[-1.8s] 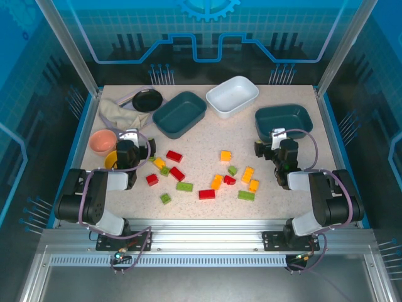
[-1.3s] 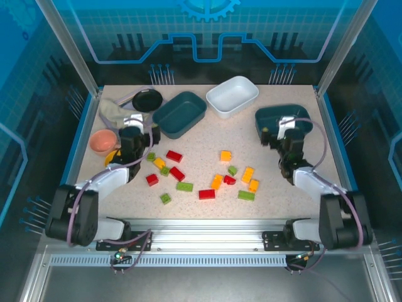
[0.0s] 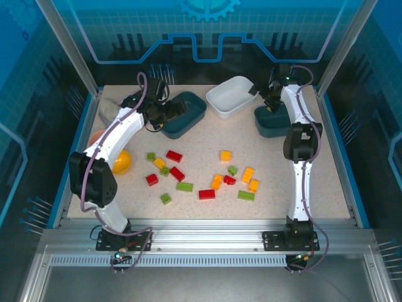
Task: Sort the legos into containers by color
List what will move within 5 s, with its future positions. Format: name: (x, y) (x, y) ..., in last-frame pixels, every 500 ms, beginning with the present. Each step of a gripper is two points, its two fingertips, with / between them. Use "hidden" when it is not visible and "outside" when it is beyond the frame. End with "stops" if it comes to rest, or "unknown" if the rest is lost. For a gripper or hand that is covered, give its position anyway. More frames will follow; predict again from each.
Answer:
dark teal container: (180, 115) (180, 115) (180, 115) (180, 115) (180, 115) (180, 115) (180, 115) (180, 115) (187, 119) stops
white container: (232, 97) (232, 97) (234, 104) (241, 115) (242, 116) (243, 118) (243, 118) (237, 117) (236, 117) (231, 116) (225, 120)
dark teal container: (282, 120) (278, 118) (278, 119) (287, 123) (287, 124) (289, 126) (290, 128) (278, 134) (277, 134) (264, 132) (260, 131)
robot's left gripper: (166, 122)/(184, 112) (168, 125)/(185, 115) (170, 124)/(187, 115) (172, 124)/(188, 115) (172, 122)/(187, 114) (169, 121)/(183, 114) (168, 121)/(178, 116) (178, 127)/(186, 122) (198, 127)/(207, 122) (200, 124)/(209, 117) (181, 121)/(188, 115)
robot's right gripper: (251, 96)/(265, 107) (238, 102)/(250, 112) (243, 114)/(250, 119) (255, 124)/(261, 126) (261, 118)/(274, 123) (276, 104)/(285, 112) (277, 114)/(278, 115) (256, 121)/(266, 126) (250, 117)/(262, 124) (244, 124)/(249, 126) (238, 127)/(241, 128)

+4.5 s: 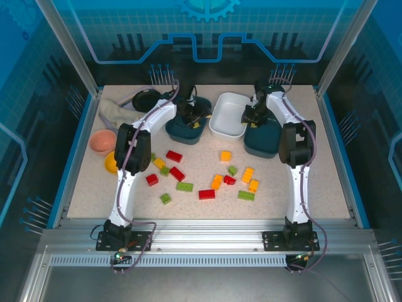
dark teal container: (188, 120) (186, 119) (184, 119) (182, 126) stops
white container: (231, 116) (225, 120) (222, 123) stops
long orange lego brick: (247, 175) (247, 175) (247, 175) (247, 175) (249, 173) (250, 172) (252, 165) (254, 150) (257, 135) stops
robot's left gripper: (200, 124)/(209, 117) (181, 121)/(188, 115) (189, 132)/(195, 128) (187, 141)/(195, 136) (191, 133)/(206, 126) (185, 157)/(199, 152) (184, 154)/(199, 148) (174, 148)/(188, 140) (141, 164)/(152, 152) (146, 160)/(153, 147) (148, 163)/(152, 153)
robot's right gripper: (244, 124)/(249, 126) (238, 127)/(241, 128) (233, 125)/(243, 128) (246, 142)/(260, 146) (244, 171)/(258, 175) (245, 173)/(252, 175) (254, 143)/(259, 145) (255, 131)/(263, 133) (223, 129)/(238, 129) (202, 153)/(215, 150) (201, 152)/(214, 148)

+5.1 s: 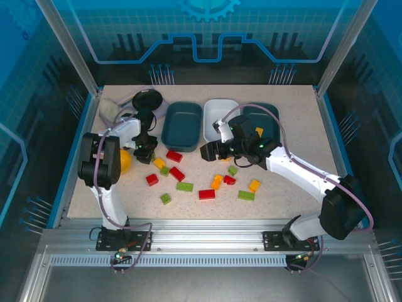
small green lego brick: (151, 157) (153, 143) (165, 131) (182, 129) (180, 129) (180, 129) (180, 129) (180, 129) (180, 129) (180, 129) hidden
curved red lego piece: (229, 180) (229, 180) (229, 180) (229, 180) (229, 180) hidden hidden hidden hidden (219, 129) (218, 128)
robot's left gripper: (149, 162)/(152, 154) (147, 156)/(150, 151) (170, 120)/(175, 115) (175, 133)/(187, 125) (178, 131)/(193, 122) (165, 165)/(181, 156) (165, 172)/(180, 163) (167, 171)/(182, 162) (171, 153)/(185, 145) (170, 154)/(186, 146) (180, 155)/(194, 148)
robot's right gripper: (201, 152)/(214, 148) (203, 149)/(215, 145) (216, 135)/(230, 136) (228, 158)/(243, 158) (228, 181)/(240, 176) (227, 185)/(237, 180) (225, 182)/(232, 179) (229, 174)/(232, 172) (219, 127)/(222, 127) (216, 126)/(228, 126) (247, 153)/(263, 157)

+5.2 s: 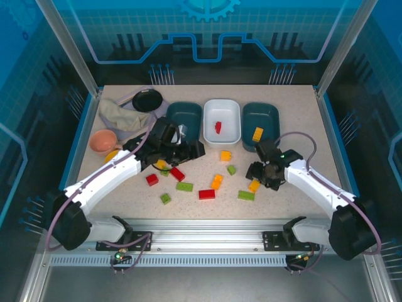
short orange lego brick: (254, 186) (256, 162) (258, 139) (258, 121) (257, 122) (256, 123) hidden hidden hidden hidden hidden
small green lego brick: (165, 171) (165, 171) (165, 171) (165, 171) (165, 171) (165, 171) (165, 171) (165, 171) hidden hidden (189, 135)
robot's left gripper: (189, 159)/(204, 153) (198, 162)/(213, 158) (197, 162)/(212, 157) (191, 153)/(207, 147) (177, 157)/(194, 150) (156, 168)/(168, 158) (160, 177)/(169, 165) (162, 177)/(169, 166) (164, 174)/(168, 168) (169, 145)/(175, 140) (181, 138)/(189, 133)
robot's right gripper: (251, 177)/(267, 184) (249, 182)/(258, 187) (253, 161)/(260, 164) (255, 116)/(261, 118) (251, 121)/(259, 124) (243, 113)/(256, 115) (212, 156)/(223, 153) (212, 155)/(223, 152) (212, 155)/(223, 152) (215, 144)/(226, 143) (218, 139)/(230, 139)

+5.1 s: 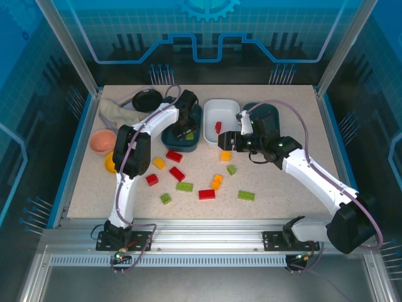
square orange lego brick: (225, 155) (225, 155) hidden (225, 155) hidden hidden hidden hidden (266, 143) stops
robot's left gripper: (181, 138)/(191, 132) (175, 129)/(190, 120) (167, 163)/(185, 156) (162, 170)/(180, 163) (162, 170)/(180, 163) (172, 160)/(191, 153) (187, 148)/(205, 141) (173, 157)/(192, 150) (143, 184)/(160, 172) (147, 184)/(160, 177) (149, 177)/(158, 173)
robot's right gripper: (219, 140)/(231, 140) (229, 147)/(243, 147) (219, 161)/(239, 160) (216, 156)/(235, 155) (220, 155)/(229, 155) (243, 138)/(252, 139) (262, 139)/(272, 140) (251, 125)/(267, 127) (206, 170)/(220, 164) (200, 171)/(213, 165) (207, 156)/(221, 152)

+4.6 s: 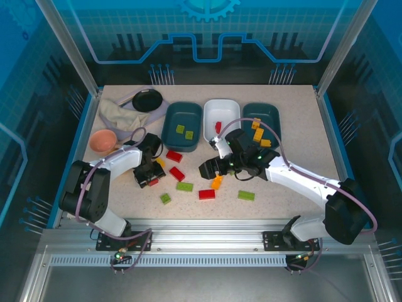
square red lego brick: (152, 180) hidden hidden (223, 134) (225, 137) stops
small green lego brick: (165, 199) (165, 199) (165, 199) (165, 199) (165, 199) (165, 199) (165, 199) (165, 199) (164, 199) (164, 196) (175, 140)
robot's left gripper: (147, 184)/(159, 178) (156, 168)/(165, 164) (204, 133)/(213, 131) (220, 138)/(231, 135) (219, 128)/(236, 123) (191, 150)/(209, 145) (166, 185)/(182, 177) (155, 208)/(170, 198) (159, 203)/(171, 195) (160, 197)/(167, 193) (172, 142)/(179, 138)
robot's right gripper: (200, 171)/(213, 165) (217, 144)/(231, 142) (243, 121)/(258, 126) (248, 126)/(263, 132) (251, 141)/(267, 145) (232, 159)/(249, 156) (223, 172)/(237, 167) (212, 179)/(225, 172) (211, 179)/(224, 172) (210, 176)/(222, 169) (223, 142)/(237, 142)

